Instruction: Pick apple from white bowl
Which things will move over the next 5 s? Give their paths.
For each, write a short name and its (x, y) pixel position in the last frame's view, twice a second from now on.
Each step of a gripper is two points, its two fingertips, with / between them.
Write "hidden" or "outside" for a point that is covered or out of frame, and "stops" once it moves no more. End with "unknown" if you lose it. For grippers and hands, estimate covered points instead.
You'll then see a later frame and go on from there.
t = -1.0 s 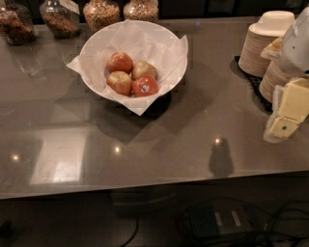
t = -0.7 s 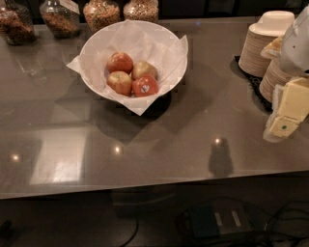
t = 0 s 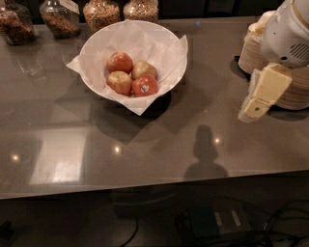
robot gripper with yellow fingers: (245, 119)/(249, 33) (209, 96)/(220, 27) (177, 76)/(196, 16) (163, 67)/(185, 13) (153, 69)/(176, 19) (144, 77)/(169, 31) (137, 80)/(162, 43) (133, 84)/(158, 53) (133, 90)/(158, 58) (136, 92)/(159, 64) (136, 94)/(159, 67)

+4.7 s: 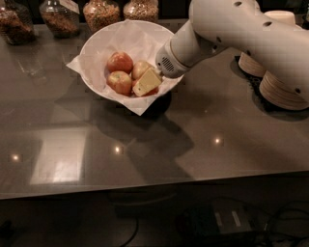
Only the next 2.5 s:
robot gripper with yellow fingers: (137, 93)/(160, 66) (136, 95)/(159, 68) (136, 96)/(157, 70) (136, 97)/(156, 74) stops

